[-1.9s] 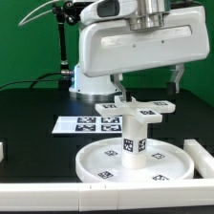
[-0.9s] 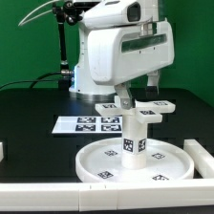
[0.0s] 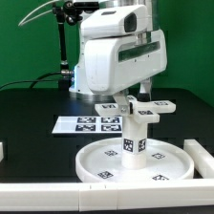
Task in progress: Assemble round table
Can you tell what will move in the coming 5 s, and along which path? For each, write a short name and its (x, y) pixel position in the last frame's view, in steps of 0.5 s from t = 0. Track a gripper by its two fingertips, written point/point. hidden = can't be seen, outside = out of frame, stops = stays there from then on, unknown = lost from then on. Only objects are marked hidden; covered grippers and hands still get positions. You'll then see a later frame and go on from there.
gripper: (128, 113)/(143, 104) (129, 112)/(142, 105) (125, 112)/(144, 106) (124, 112)/(148, 106) (124, 110)/(151, 107) (125, 109)/(151, 109) (127, 109)/(150, 110) (131, 108)/(145, 111) (137, 108)/(140, 112) (140, 107)/(138, 112) (143, 94)/(147, 99)

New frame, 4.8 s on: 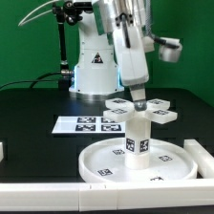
gripper: (142, 100)/(144, 106) (143, 96)/(151, 101) (135, 97)/(165, 97) (130, 99)/(168, 96) (128, 101)/(167, 95) (129, 103)/(161, 96) (137, 106)/(153, 98) (140, 109)/(144, 100) (143, 110)/(137, 101) (142, 112)/(138, 103) (140, 117)/(136, 107)

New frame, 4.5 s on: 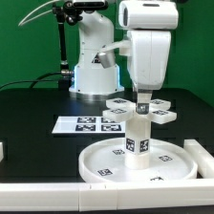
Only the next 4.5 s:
gripper: (142, 112)/(138, 103) (140, 117)/(136, 107) (137, 117)/(135, 109) (133, 116)/(137, 109) (129, 116)/(141, 110) (127, 115)/(145, 110) (122, 114)/(147, 111) (123, 113)/(150, 112) (125, 112)/(151, 113) (127, 111)/(150, 114)

